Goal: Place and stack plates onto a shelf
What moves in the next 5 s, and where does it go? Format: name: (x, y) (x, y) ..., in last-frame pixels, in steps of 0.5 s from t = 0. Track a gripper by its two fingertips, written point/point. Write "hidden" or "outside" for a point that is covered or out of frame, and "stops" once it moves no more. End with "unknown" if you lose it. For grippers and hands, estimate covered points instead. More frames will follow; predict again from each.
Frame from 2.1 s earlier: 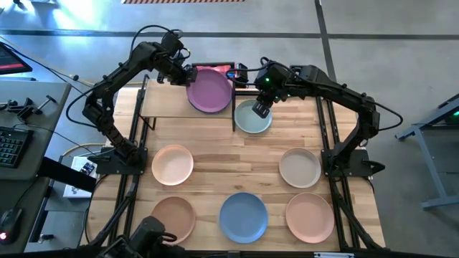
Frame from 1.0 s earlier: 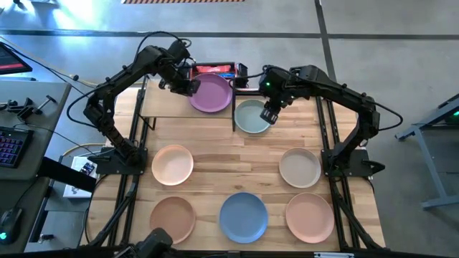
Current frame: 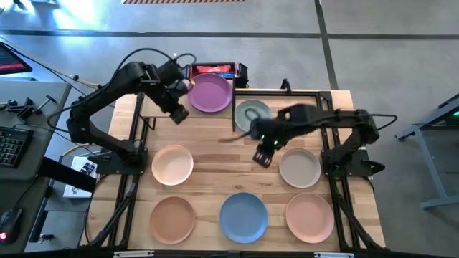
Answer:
blue plate: (243, 218) (243, 218) (243, 218) (243, 218) (243, 218) (243, 218) (243, 218) (244, 218) (244, 218) (242, 219) (233, 205)
robot's left gripper: (182, 116)/(185, 119) (179, 134)/(181, 138) (193, 160)/(195, 164) (210, 179)/(212, 182) (214, 186)/(217, 189) (222, 197)/(224, 200) (223, 202)/(226, 204) (224, 201)/(226, 204) (225, 205)/(228, 207) (227, 206)/(228, 206) (216, 192)/(216, 192)
robot's right gripper: (259, 153)/(262, 147) (246, 177)/(249, 171) (255, 171)/(258, 165) (264, 153)/(267, 147) stops

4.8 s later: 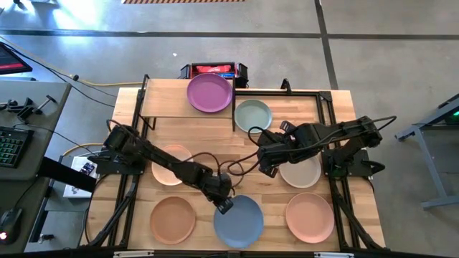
blue plate: (238, 221) (226, 182) (216, 136) (209, 94) (207, 81) (207, 85) (209, 88) (209, 90) stops
robot's left gripper: (224, 203)/(225, 203) (208, 167)/(208, 167) (197, 123)/(197, 123) (187, 85)/(187, 85) (186, 69)/(186, 69) (187, 77)/(187, 77) (189, 83)/(189, 83) (190, 83)/(190, 83) (187, 86)/(189, 87) (183, 87)/(186, 88) (178, 89)/(181, 90)
robot's right gripper: (266, 152)/(269, 145) (265, 152)/(268, 145) (263, 152)/(266, 145) (261, 146)/(265, 140) (261, 142)/(265, 136) stops

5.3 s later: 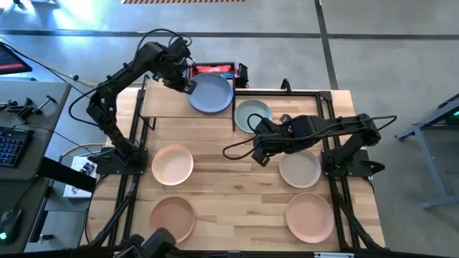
robot's left gripper: (180, 90)/(183, 92) (183, 92)/(186, 93) (181, 94)/(184, 95) (170, 93)/(173, 95) (192, 82)/(195, 84) (197, 92)/(199, 94) (192, 94)/(194, 96) (189, 93)/(191, 95) (174, 93)/(176, 96) (163, 121)/(165, 123) (168, 134)/(171, 135)
robot's right gripper: (261, 141)/(265, 136) (261, 141)/(265, 136) (261, 141)/(265, 136) (261, 141)/(265, 136) (254, 134)/(259, 129) (254, 134)/(259, 130) (254, 134)/(259, 130) (254, 134)/(259, 130) (254, 136)/(259, 131) (255, 150)/(259, 144) (266, 173)/(271, 167)

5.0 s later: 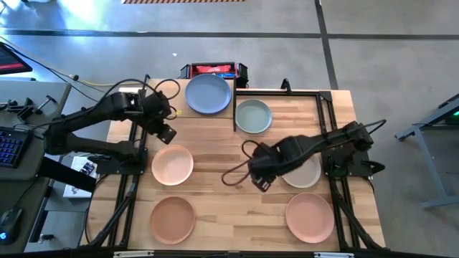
pink plate: (310, 218) (310, 218) (310, 218) (310, 218) (310, 218) (310, 218) (311, 219) (300, 203) (280, 166) (251, 129) (219, 100)
robot's left gripper: (168, 134)/(171, 135) (180, 134)/(181, 136) stops
robot's right gripper: (266, 173)/(271, 167) (276, 195)/(282, 192) (282, 214)/(289, 212) (282, 220)/(289, 218) (285, 226)/(291, 224) (287, 226)/(292, 224) (292, 227)/(292, 227) (284, 215)/(284, 215) (265, 182)/(265, 182) (249, 146)/(249, 146) (227, 121)/(227, 121)

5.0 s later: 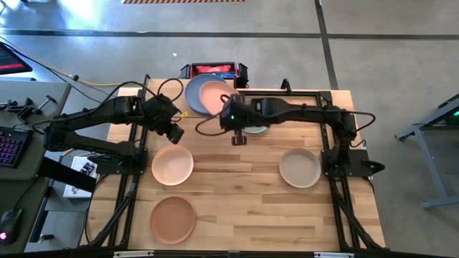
pink plate: (219, 100) (208, 93) (205, 91) (205, 90) (206, 90) (205, 90) (204, 92) (207, 91) stops
robot's left gripper: (180, 132)/(182, 134) (179, 130)/(182, 132) (179, 129)/(182, 130) (179, 128)/(181, 129) (179, 128)/(181, 129) (179, 128)/(182, 129) (179, 128)/(182, 129) (179, 128)/(182, 129) (179, 127)/(182, 128) (183, 142)/(186, 143) (186, 154)/(188, 156)
robot's right gripper: (227, 121)/(227, 121) (223, 112)/(223, 112) (223, 107)/(223, 107) (225, 102)/(225, 102) (224, 105)/(224, 105) (225, 104)/(225, 104) (224, 106)/(222, 104) (226, 106)/(224, 103) (229, 104)/(228, 101) (252, 122)/(251, 119) (253, 134)/(254, 131)

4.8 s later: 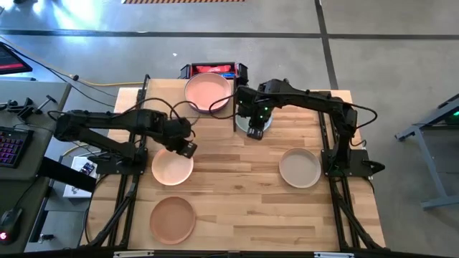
robot's left gripper: (185, 150)/(188, 151) (186, 160)/(189, 162) (187, 164)/(190, 166) (188, 166)/(191, 167) (190, 168)/(194, 170) (189, 172)/(192, 173) (190, 174)/(190, 175) (189, 178)/(189, 178) (185, 180)/(185, 180) (174, 179)/(174, 179) (170, 171)/(170, 171)
robot's right gripper: (253, 128)/(254, 125) (254, 147)/(255, 144) (264, 153)/(264, 150) (269, 141)/(270, 137) (270, 140)/(271, 136) (270, 140)/(271, 136) (270, 140)/(271, 136) (270, 140)/(270, 136) (269, 140)/(270, 136) (269, 139)/(269, 136) (269, 133)/(270, 129)

